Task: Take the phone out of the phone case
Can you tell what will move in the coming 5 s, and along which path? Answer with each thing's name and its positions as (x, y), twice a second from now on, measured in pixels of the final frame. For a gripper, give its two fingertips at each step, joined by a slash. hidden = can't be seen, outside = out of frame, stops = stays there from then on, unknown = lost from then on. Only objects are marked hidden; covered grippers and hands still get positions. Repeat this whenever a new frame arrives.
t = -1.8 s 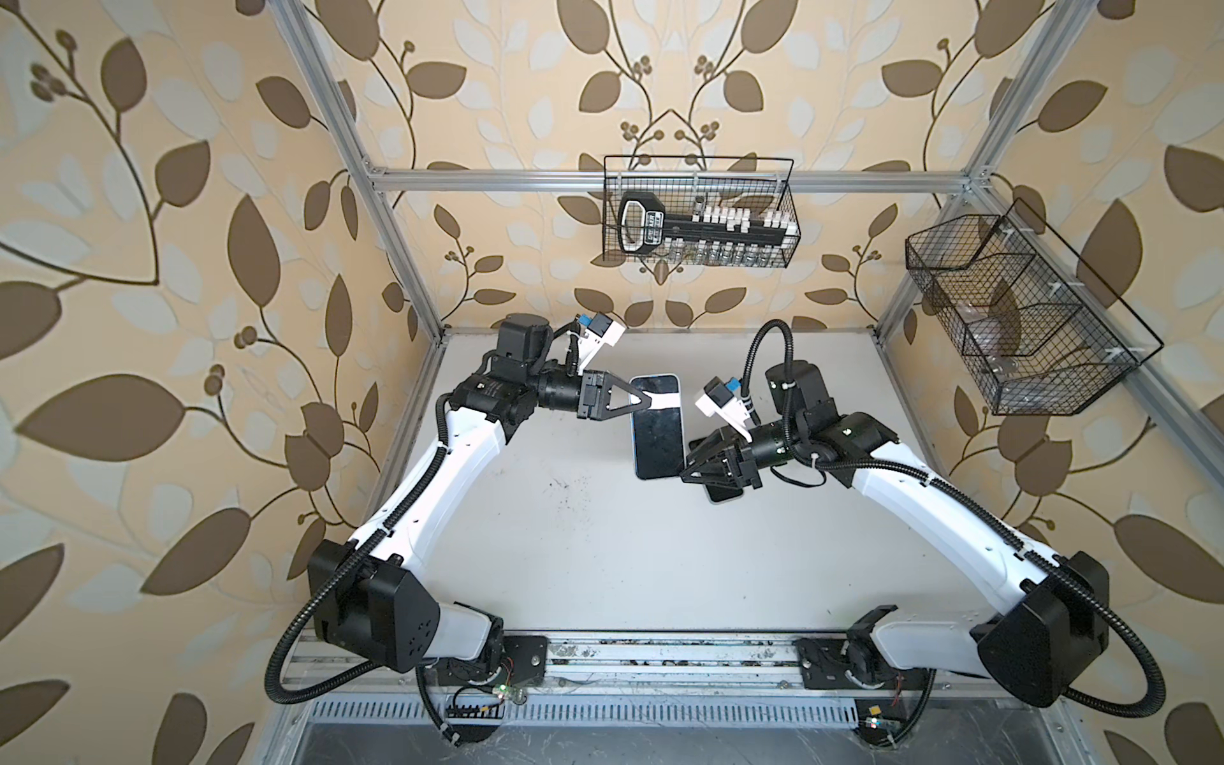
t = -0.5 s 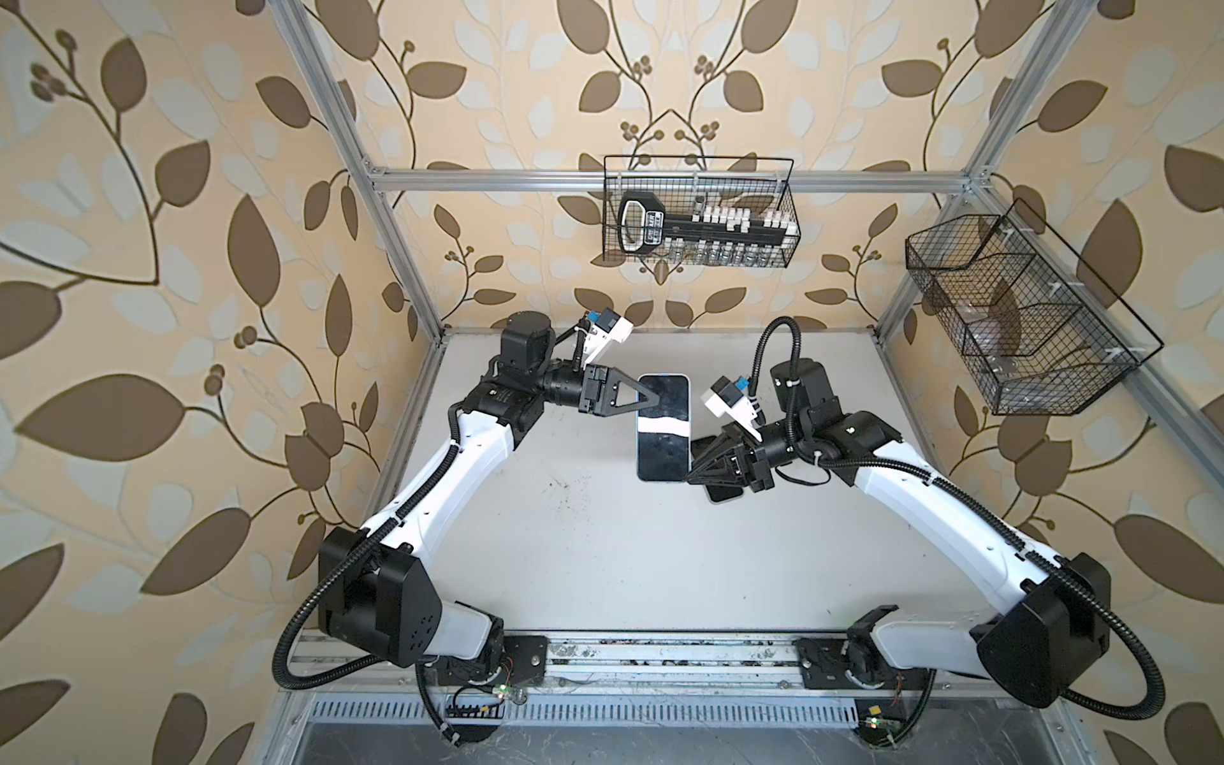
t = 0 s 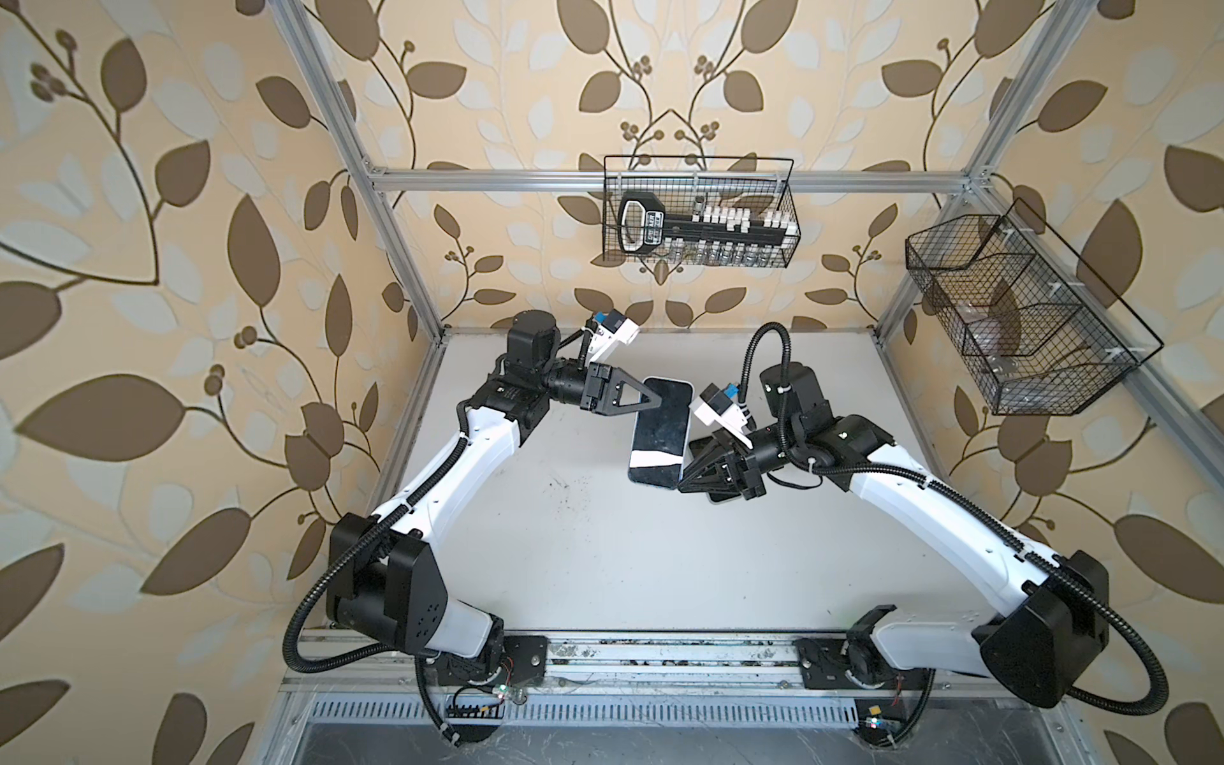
black smartphone: (660, 432) (658, 432) (660, 428) (664, 418) (647, 400) (626, 401) (625, 388) stops
light blue phone case: (660, 432) (658, 432) (660, 428) (664, 418) (647, 400) (626, 403) (625, 390) stops
robot's left gripper: (660, 401)/(660, 401) (666, 401)/(666, 400) (671, 394)/(671, 393) (669, 385)/(670, 384) (642, 370)/(645, 368) (607, 378)/(609, 375) (604, 368)/(605, 365) stops
robot's right gripper: (679, 486)/(678, 484) (668, 489)/(667, 486) (666, 483)/(666, 479) (696, 470)/(697, 449) (701, 460)/(706, 439) (685, 446)/(693, 445) (661, 440)/(665, 446) (654, 428)/(655, 433) stops

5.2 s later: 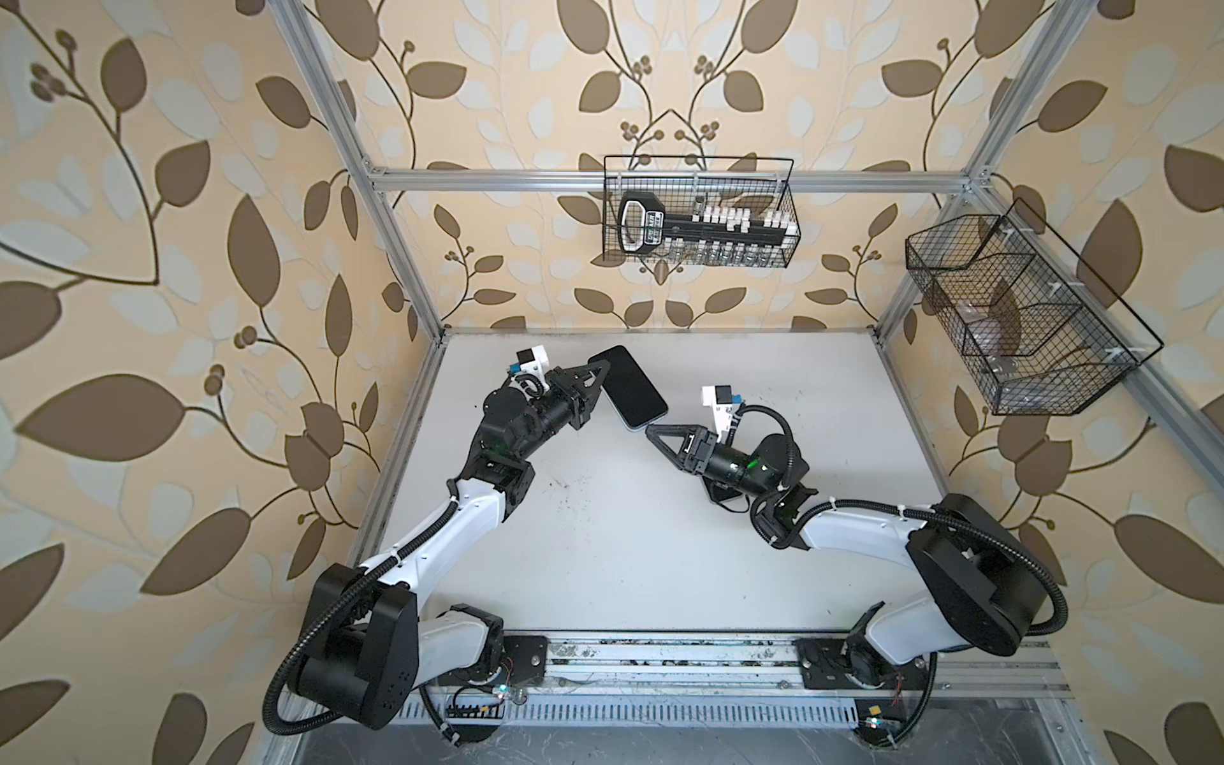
robot's right gripper: (648, 429)/(649, 434) (649, 427)/(649, 432) (649, 426)/(650, 431) (652, 423)/(652, 428) (651, 421)/(650, 428) (652, 418)/(650, 425) (658, 414)/(656, 422) stops

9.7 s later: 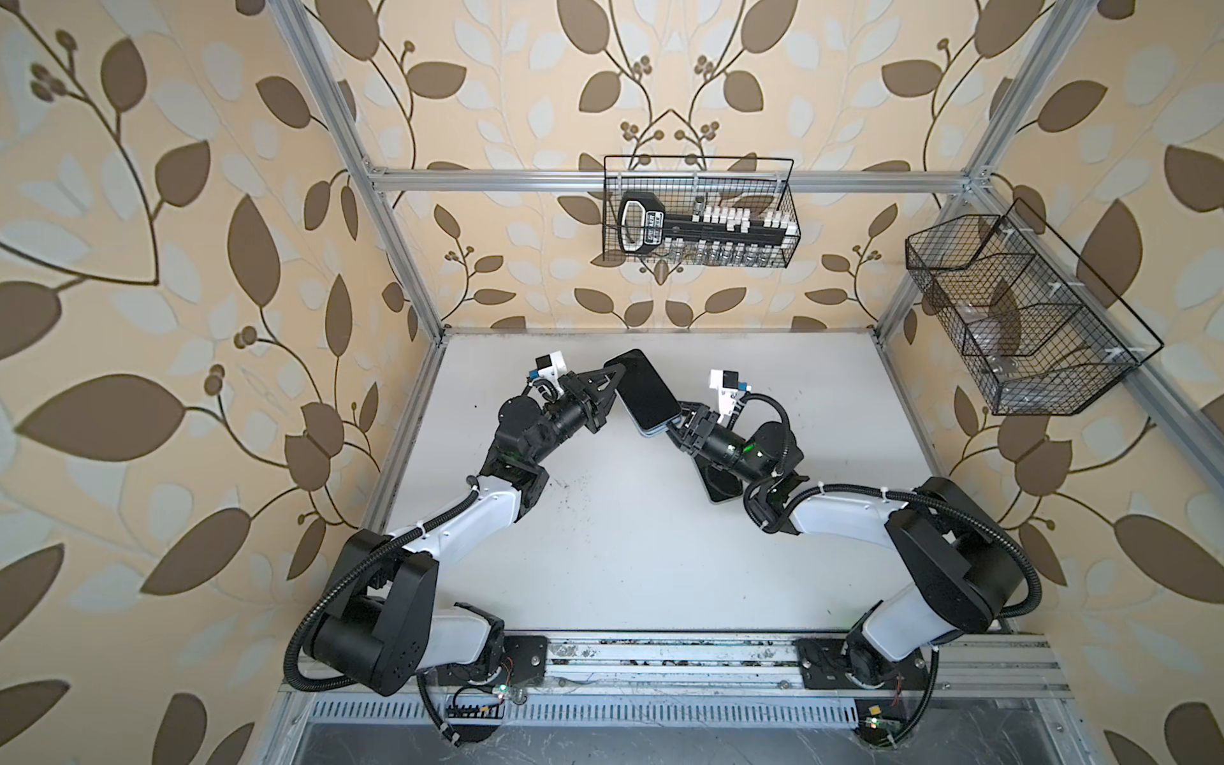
robot's left gripper: (625, 372)/(624, 369) (627, 377)/(627, 374) (628, 383)/(628, 380) (630, 397)/(632, 387) (628, 397)/(634, 379) (616, 413)/(627, 376) (633, 435)/(633, 387) stops

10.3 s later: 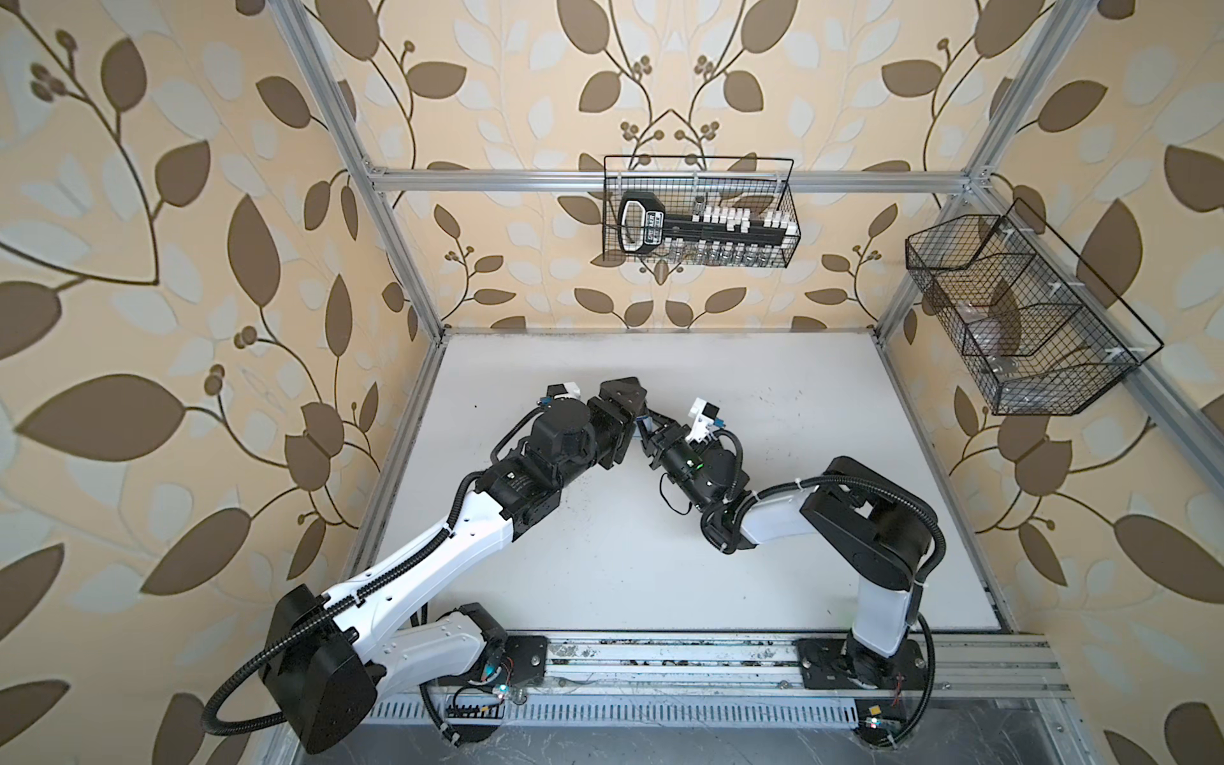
light blue phone case: (624, 407) (620, 405) (620, 405) (622, 405) (622, 405) (623, 402) (625, 399) (631, 398) (639, 398) (672, 403) (741, 417)
robot's left gripper: (631, 422)/(641, 390) (628, 423)/(639, 396) (627, 418)/(631, 408) (630, 413)/(631, 410) (631, 412)/(633, 408) (633, 411)/(635, 407) (636, 407)/(638, 403) (637, 405)/(638, 401) (655, 412)/(655, 408) (647, 407)/(648, 403) (643, 403)/(645, 399)
robot's right gripper: (635, 407)/(635, 408) (631, 409)/(631, 410) (631, 408)/(631, 409) (631, 408)/(631, 409) (633, 407)/(632, 408) (634, 404)/(634, 405) (638, 399)/(638, 400) (638, 398)/(638, 399) (648, 400)/(648, 401) (666, 406)/(667, 407) (756, 404)/(756, 405)

